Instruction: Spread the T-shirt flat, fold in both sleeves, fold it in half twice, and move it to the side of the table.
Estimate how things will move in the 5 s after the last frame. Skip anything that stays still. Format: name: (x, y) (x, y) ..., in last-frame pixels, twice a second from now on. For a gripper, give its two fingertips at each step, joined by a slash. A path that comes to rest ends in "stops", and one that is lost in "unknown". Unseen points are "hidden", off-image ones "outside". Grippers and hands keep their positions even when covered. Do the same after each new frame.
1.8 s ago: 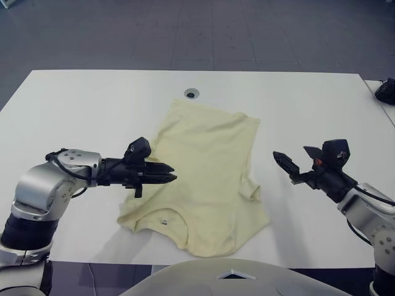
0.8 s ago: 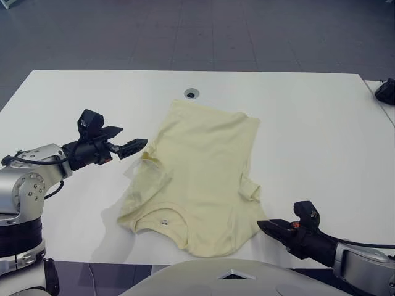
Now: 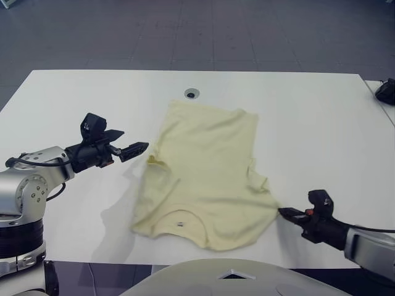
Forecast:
pale yellow T-shirt: (206, 177) (215, 178) (210, 177) (210, 177) (210, 177) (210, 177) (210, 177) (210, 178) (209, 178) (208, 189) (208, 183)
left gripper: (125, 132)/(149, 143) (123, 137)/(148, 148) (128, 138)/(153, 150) (136, 145)/(159, 161) (146, 149)/(164, 169) (140, 178)/(144, 215) (162, 203)/(161, 239) (164, 215)/(163, 236) (163, 223)/(163, 230) (162, 244)/(161, 250) (161, 219)/(161, 225)
right gripper: (280, 208)/(278, 210) (288, 189)/(286, 191) (249, 178)/(245, 182) (264, 149)/(252, 159) (278, 153)/(260, 174) (285, 204)/(285, 246) (265, 212)/(265, 252) (256, 219)/(256, 246) (251, 225)/(252, 235) (257, 238)/(258, 244) (259, 210)/(258, 216)

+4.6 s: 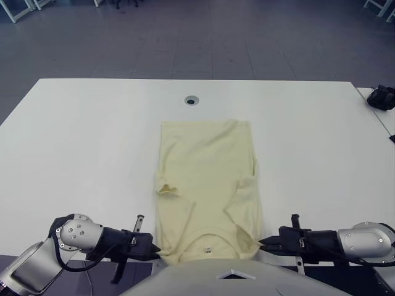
pale yellow T-shirt: (208, 192) (208, 181) (208, 170) (208, 160) (207, 153) (206, 147) (206, 141) (207, 139) (212, 149) (219, 164) (219, 165)
left gripper: (161, 249)/(160, 256) (161, 211)/(162, 218) (161, 173)/(163, 179) (161, 142)/(164, 147) (162, 134)/(165, 138) (164, 126)/(166, 129) (165, 113)/(172, 121) (164, 116)/(176, 135) (165, 126)/(175, 156) (175, 105)/(181, 137) (191, 127)/(195, 160)
right gripper: (259, 241)/(259, 247) (259, 202)/(258, 208) (259, 163)/(257, 169) (257, 129)/(254, 136) (250, 119)/(247, 124) (243, 108)/(240, 113) (246, 99)/(239, 109) (250, 102)/(240, 122) (240, 135)/(237, 166) (235, 140)/(232, 173) (246, 117)/(232, 145)

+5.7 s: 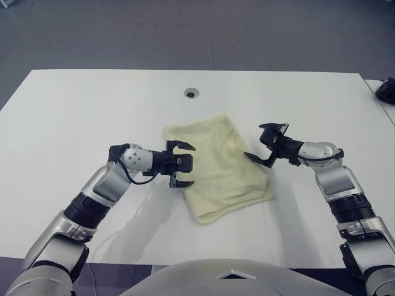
pale yellow T-shirt: (218, 168) (212, 165) (209, 164) (206, 165) (206, 165) (206, 164) (206, 163) (208, 168) (215, 199) (220, 192) (219, 176)
left gripper: (196, 150)/(195, 182) (189, 144)/(185, 175) (185, 142)/(180, 173) (157, 163)/(157, 200) (178, 184)/(173, 220) (178, 189)/(175, 214) (179, 195)/(177, 208) (179, 205)/(178, 209) (177, 235)/(177, 240) (182, 194)/(184, 200) (188, 145)/(190, 151)
right gripper: (259, 126)/(244, 152) (247, 125)/(231, 150) (254, 126)/(236, 150) (279, 161)/(273, 197) (252, 183)/(254, 217) (247, 188)/(249, 212) (242, 193)/(244, 206) (241, 206)/(242, 210) (253, 250)/(254, 253) (265, 207)/(263, 212) (258, 162)/(257, 167)

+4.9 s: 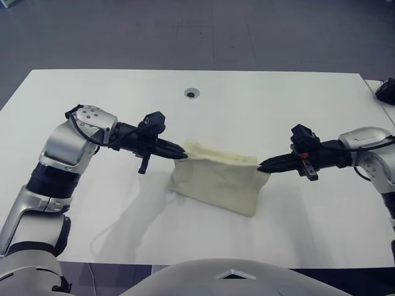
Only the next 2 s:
pale yellow T-shirt: (220, 178) (217, 169) (217, 169) (264, 162) (312, 156)
left gripper: (185, 151)/(188, 157) (198, 122)/(200, 128) (191, 110)/(201, 128) (149, 94)/(177, 103) (107, 78)/(153, 78)
right gripper: (259, 164)/(257, 169) (256, 154)/(253, 158) (223, 133)/(218, 150) (280, 129)/(258, 140) (336, 125)/(298, 129)

